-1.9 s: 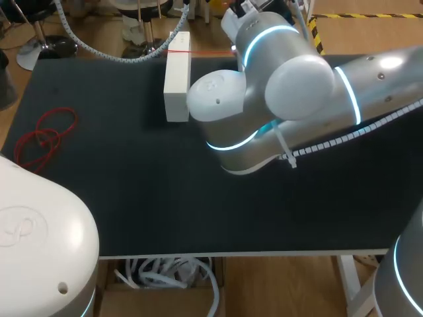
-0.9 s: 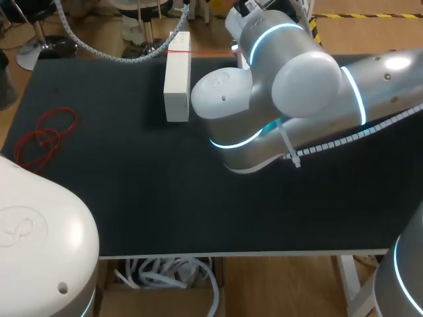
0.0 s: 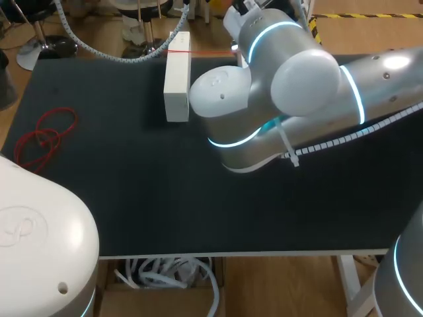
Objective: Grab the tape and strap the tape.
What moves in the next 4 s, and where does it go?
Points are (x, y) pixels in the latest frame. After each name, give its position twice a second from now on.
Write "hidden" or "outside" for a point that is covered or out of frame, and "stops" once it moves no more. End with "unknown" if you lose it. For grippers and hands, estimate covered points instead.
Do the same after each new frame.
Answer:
red wire: (225, 4) (223, 4) (218, 4) (212, 4) (211, 6) (220, 11) (229, 15) (215, 13) (156, 54)
robot's left gripper: (219, 4) (219, 4) (219, 4) (219, 4) (219, 4) (219, 4) (219, 4) (190, 20) (128, 42)

